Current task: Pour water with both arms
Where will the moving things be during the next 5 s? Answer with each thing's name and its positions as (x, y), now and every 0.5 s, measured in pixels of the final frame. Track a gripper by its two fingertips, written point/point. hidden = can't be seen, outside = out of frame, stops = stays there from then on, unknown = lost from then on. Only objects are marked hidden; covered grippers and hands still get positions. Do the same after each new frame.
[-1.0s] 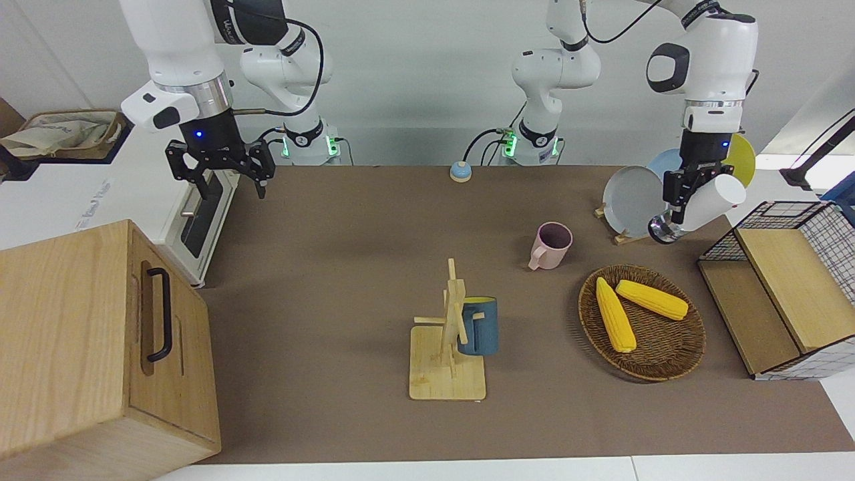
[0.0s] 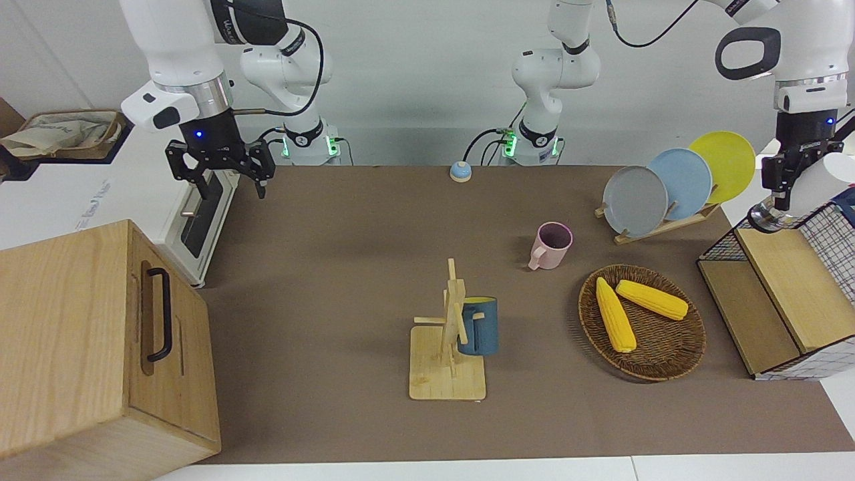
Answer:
white bottle with silver cap: (806, 191) (825, 203) (843, 217) (852, 240) (849, 247) (839, 253) stops
right gripper: (782, 207)/(814, 192) (803, 216)/(829, 202) (824, 228)/(844, 212) (836, 250)/(848, 229) (832, 255)/(846, 235) (823, 262)/(839, 242) (823, 261)/(837, 237) (816, 246)/(837, 229) (807, 230)/(837, 221) (791, 216)/(829, 213) (744, 214)/(785, 210)

